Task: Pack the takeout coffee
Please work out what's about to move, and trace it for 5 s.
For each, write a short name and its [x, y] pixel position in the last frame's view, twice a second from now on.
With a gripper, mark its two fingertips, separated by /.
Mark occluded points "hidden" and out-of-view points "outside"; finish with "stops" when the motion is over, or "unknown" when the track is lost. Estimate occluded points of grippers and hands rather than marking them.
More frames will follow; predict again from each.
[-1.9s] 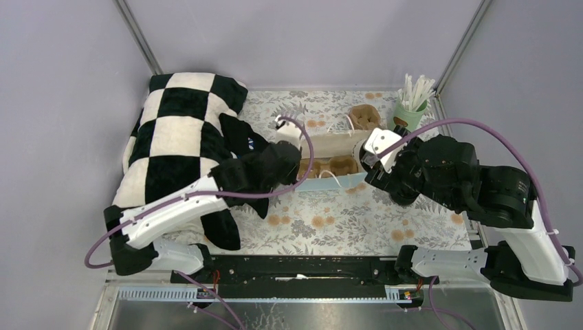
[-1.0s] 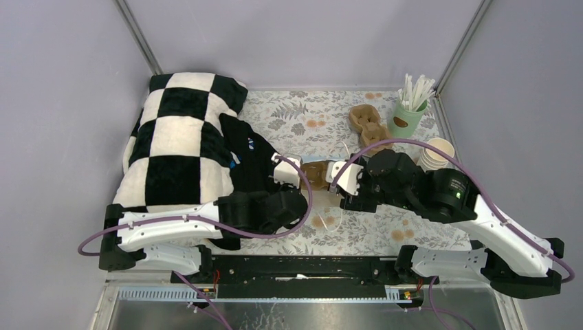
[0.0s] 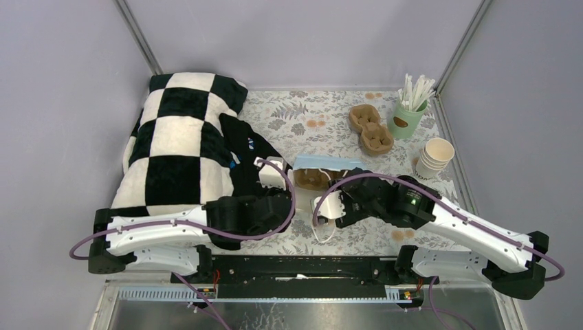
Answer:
coffee cup with black lid: hidden hidden [340, 180] [347, 184] [338, 180] [331, 179] [327, 179] [323, 179] hidden hidden hidden
robot's left gripper: [290, 192]/[290, 192] [292, 199]/[292, 199] [291, 195]/[291, 195] [287, 186]/[287, 186] [293, 174]/[293, 174] [292, 179]/[292, 179] [289, 180]/[289, 180] [291, 181]/[291, 181] [288, 183]/[288, 183] [288, 184]/[288, 184] [293, 184]/[293, 184]
robot's right gripper: [349, 203]/[345, 180] [342, 198]/[339, 176] [340, 199]/[341, 176] [350, 204]/[352, 179] [343, 201]/[345, 176] [337, 175]/[347, 152] [338, 187]/[340, 163] [323, 196]/[319, 172] [331, 189]/[330, 166] [338, 194]/[334, 172] [331, 199]/[331, 176]

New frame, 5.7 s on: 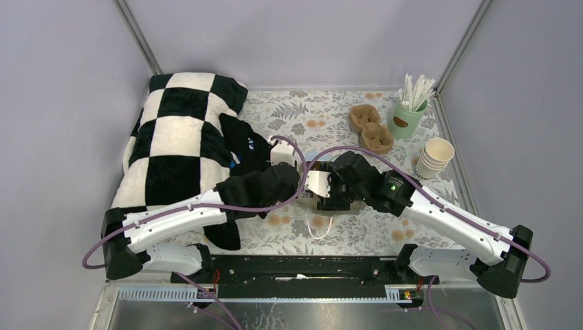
robot's right gripper: [329, 198]/[331, 175] [335, 190]/[336, 168] [338, 189]/[336, 167] [340, 183]/[339, 162] [336, 178]/[335, 158] [332, 179]/[331, 159] [332, 178]/[331, 158] [329, 177]/[331, 157] [327, 176]/[332, 157] [325, 175]/[331, 157] [328, 178]/[336, 156]

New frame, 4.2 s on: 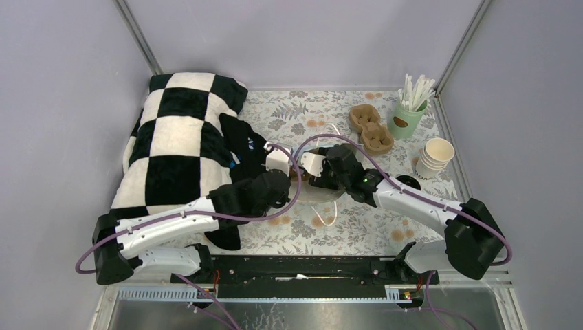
brown cardboard cup carrier: [318, 173] [319, 172] [321, 173] [324, 178] [325, 185] [325, 188] hidden hidden hidden hidden hidden
robot's left gripper: [288, 180]/[288, 180] [288, 179]/[288, 179] [286, 174]/[286, 174] [289, 174]/[289, 174] [296, 169]/[296, 169] [296, 173]/[296, 173] [295, 174]/[295, 174] [288, 170]/[290, 171] [279, 164]/[293, 166] [266, 138]/[294, 144] [260, 133]/[289, 141]
robot's right gripper: [327, 176]/[332, 158] [323, 173]/[330, 155] [332, 188]/[340, 162] [337, 193]/[346, 167] [335, 199]/[344, 173] [335, 198]/[344, 171] [333, 187]/[344, 159] [337, 140]/[360, 110] [381, 69]/[415, 64] [406, 83]/[416, 84] [392, 89]/[398, 89]

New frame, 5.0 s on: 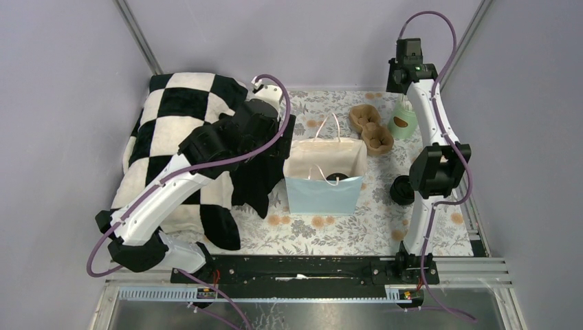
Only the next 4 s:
white wrapped straw: hidden hidden hidden [392, 82] [353, 81] [324, 141] [315, 163] hidden hidden
robot's left gripper: [260, 133]/[289, 141] [262, 131]/[290, 138] [260, 128]/[288, 136] [262, 126]/[292, 131] [239, 114]/[272, 111] [207, 111]/[241, 102] [220, 112]/[253, 103] [226, 110]/[260, 103] [193, 80]/[228, 70]
robot's right gripper: [391, 89]/[397, 90] [393, 88]/[401, 88] [398, 87]/[398, 87] [412, 51]/[412, 51] [380, 75]/[380, 75] [358, 124]/[358, 124] [335, 144]/[335, 144] [328, 133]/[351, 125] [393, 94]/[426, 91]

